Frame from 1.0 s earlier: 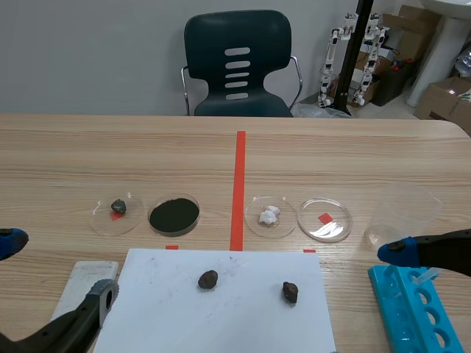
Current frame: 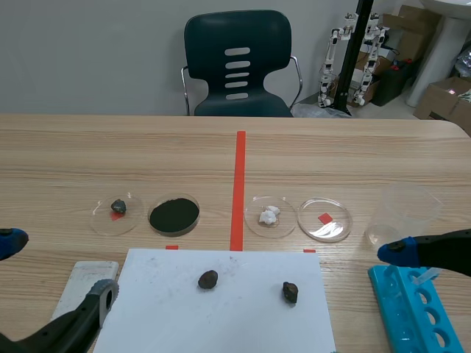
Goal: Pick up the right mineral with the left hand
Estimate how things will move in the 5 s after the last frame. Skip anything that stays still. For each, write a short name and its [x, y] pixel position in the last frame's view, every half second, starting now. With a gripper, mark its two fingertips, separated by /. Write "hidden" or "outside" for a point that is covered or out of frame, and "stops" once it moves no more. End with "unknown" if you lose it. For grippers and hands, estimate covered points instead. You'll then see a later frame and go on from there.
robot's left gripper: [22, 242]/[101, 282] [61, 252]/[129, 288] [125, 273]/[191, 289] [218, 256]/[283, 281] [236, 262]/[297, 293] [255, 258]/[315, 289] [254, 266]/[310, 300] [254, 265]/[308, 299] [254, 265]/[309, 300] [256, 268]/[311, 304] [258, 273]/[314, 310]

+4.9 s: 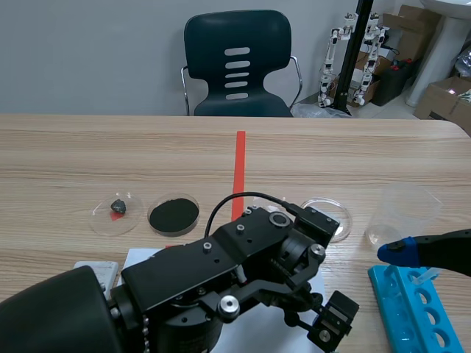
dark angular mineral: hidden hidden hidden hidden hidden hidden hidden [122, 225] [120, 233] stops
robot's left gripper: [258, 273]/[314, 310] [273, 282]/[299, 300] [280, 278]/[303, 293] [285, 282]/[296, 290] [290, 281]/[301, 287] [236, 238]/[248, 243] [124, 208]/[137, 211] [118, 220]/[133, 226] [116, 231]/[131, 238] stops

